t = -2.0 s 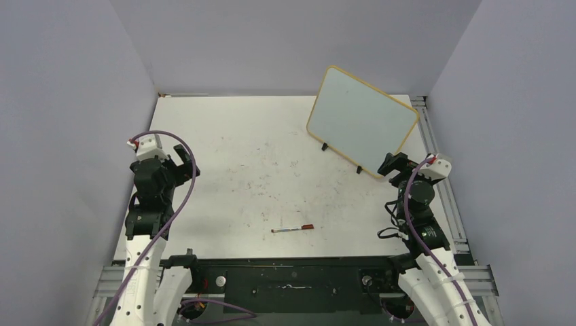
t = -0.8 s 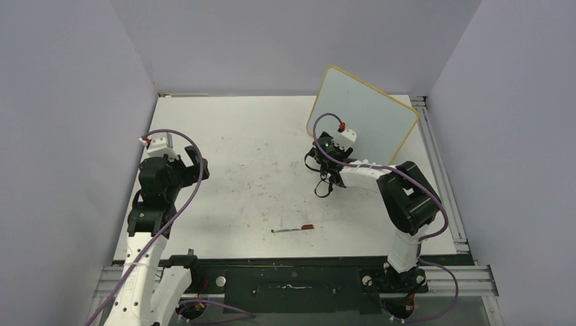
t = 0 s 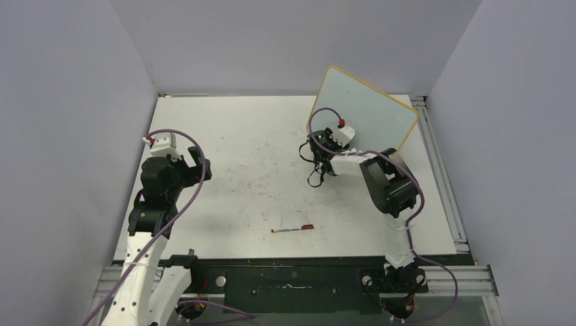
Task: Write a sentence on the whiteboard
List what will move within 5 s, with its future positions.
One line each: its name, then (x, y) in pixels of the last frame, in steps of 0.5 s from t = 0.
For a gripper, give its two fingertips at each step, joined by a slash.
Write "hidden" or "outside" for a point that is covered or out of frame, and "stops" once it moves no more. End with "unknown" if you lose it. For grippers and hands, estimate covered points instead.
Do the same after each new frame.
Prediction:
yellow-framed whiteboard: (362, 122) (363, 122) (359, 124) (347, 129) (337, 141) stops
robot's left gripper: (180, 167)/(208, 161) (179, 167)/(208, 161) (179, 167)/(207, 161) (179, 167)/(207, 161) (180, 167)/(208, 161) (182, 168)/(209, 162) (183, 168)/(210, 162) (183, 168)/(211, 162) (183, 168)/(211, 162) (200, 166)/(226, 165) (259, 183)/(276, 191)
robot's right gripper: (322, 143)/(332, 151) (325, 144)/(329, 147) (322, 150)/(326, 152) (314, 165)/(319, 167) (307, 179)/(313, 181) (297, 187)/(319, 187) (287, 222)/(302, 210) (274, 234)/(283, 220) (280, 231)/(285, 224) (283, 214)/(286, 212) (300, 166)/(303, 166)

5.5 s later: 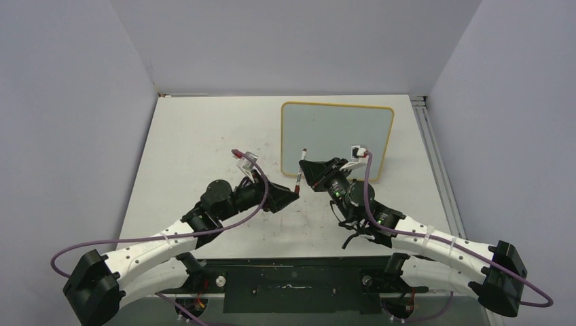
white marker pen: (301, 170) (301, 170) (300, 169) (298, 167) (298, 169) (300, 171) (315, 161) (326, 149) (308, 174) hidden hidden
red marker cap: (297, 190) (297, 190) (297, 189) (296, 187) (294, 188) (294, 190) (295, 203) (290, 207) (279, 199) (272, 214) (273, 223)
robot's left gripper: (290, 189)/(298, 194) (298, 193)/(300, 194) (298, 191)/(299, 191) (297, 189)/(298, 190) (296, 193)/(297, 194) (293, 195)/(294, 197) (294, 196)/(295, 198) (290, 216)/(292, 217) (276, 196)/(277, 198) (267, 218)/(268, 220) (273, 230)/(273, 230)
robot's right gripper: (301, 161)/(304, 161) (301, 161)/(304, 161) (295, 163)/(306, 164) (291, 170)/(295, 170) (293, 173)/(296, 173) (293, 175)/(296, 175) (298, 174)/(301, 174) (322, 150)/(326, 150) (307, 183)/(311, 180) (310, 199)/(312, 195) (310, 200)/(311, 196)

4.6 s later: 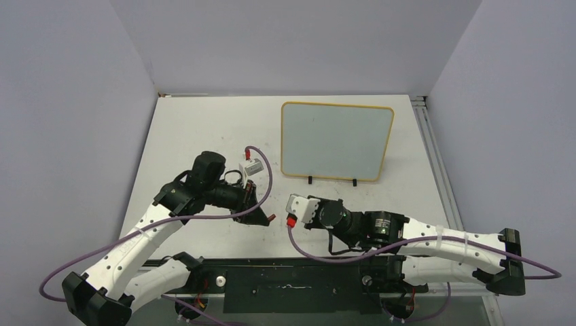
red marker cap: (271, 218) (274, 224) (276, 230) stops
robot's left gripper: (268, 221)/(269, 222) (274, 231)/(274, 232) stops
robot's right gripper: (313, 203)/(315, 198) (309, 201)/(309, 196) (309, 207)/(308, 203) (307, 214)/(307, 209) (307, 212)/(306, 208) (306, 213)/(306, 209) (307, 215)/(306, 211) stops

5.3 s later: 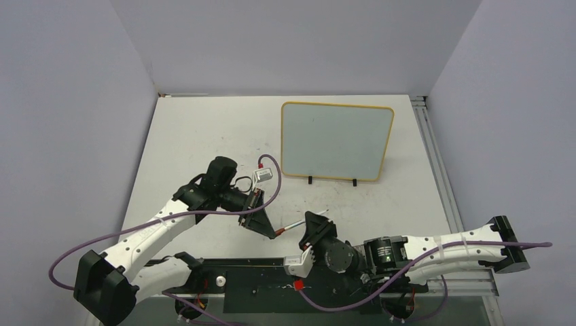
white marker pen: (304, 221) (305, 221) (305, 221) (305, 223) (306, 223) (307, 223) (308, 224) (309, 225) (298, 238) (292, 238) (294, 211)
red marker cap: (279, 231) (280, 232) (281, 232) (281, 234) (281, 234) (282, 235) (284, 235) (283, 237) (272, 247) (269, 240) (280, 206)
robot's left gripper: (275, 235)/(276, 235) (276, 235)/(276, 235) (277, 235)/(278, 235) (278, 237)/(278, 237) (278, 238)/(278, 238) (280, 235)/(280, 235) (281, 237)/(281, 237) (282, 239)/(281, 238) (282, 215)/(282, 214) (265, 184)/(277, 187) (232, 156)/(249, 159)
robot's right gripper: (306, 217)/(305, 214) (307, 218)/(305, 215) (307, 217)/(306, 214) (307, 218)/(306, 215) (307, 220)/(306, 217) (310, 218)/(309, 215) (309, 220)/(308, 217) (310, 221)/(309, 218) (304, 230)/(303, 227) (301, 234)/(301, 230) (309, 201)/(313, 197)

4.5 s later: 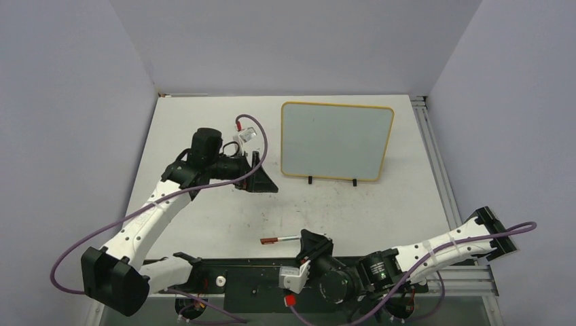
white marker pen: (292, 238) (294, 211) (296, 184) (292, 181) (289, 184) (292, 194) (282, 211) (281, 228) stops
red marker cap: (269, 240) (280, 206) (290, 172) (288, 168) (285, 171) (292, 175) (290, 194) (293, 215) hidden hidden hidden
robot's left gripper: (266, 184)/(277, 188) (231, 156)/(249, 159) (268, 176)/(278, 192) (286, 178)/(293, 188) (294, 186)/(295, 187) (296, 191)/(297, 194) (286, 206)/(287, 208) (286, 228)/(286, 230) (289, 226)/(289, 229) stops
robot's right gripper: (301, 234)/(301, 230) (309, 202)/(312, 198) (300, 192)/(303, 189) (289, 199)/(291, 195) (287, 200)/(290, 197) (287, 206)/(301, 191) (294, 203)/(307, 186) (295, 206)/(301, 196) (292, 215)/(295, 210) (291, 217)/(293, 213) (291, 219)/(293, 216)

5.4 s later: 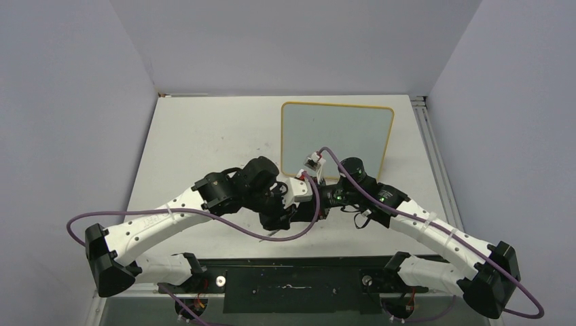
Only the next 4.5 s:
white marker pen: (277, 231) (282, 214) (287, 193) (289, 175) (282, 177) (282, 190) (281, 195) (281, 200) (281, 204) (282, 205)
robot's left gripper: (287, 218)/(289, 227) (270, 196)/(281, 218) (255, 172)/(268, 172) (258, 167)/(267, 173) (249, 163)/(261, 183) (259, 188)/(265, 206) (268, 203)/(268, 205) (271, 207)/(271, 209) stops
robot's right gripper: (290, 219)/(292, 217) (296, 206)/(298, 204) (306, 185)/(307, 182) (310, 178)/(311, 175) (303, 177)/(304, 174) (295, 185)/(296, 182) (295, 189)/(296, 186) (291, 194)/(292, 187) (287, 199)/(288, 194) (285, 200)/(286, 197)

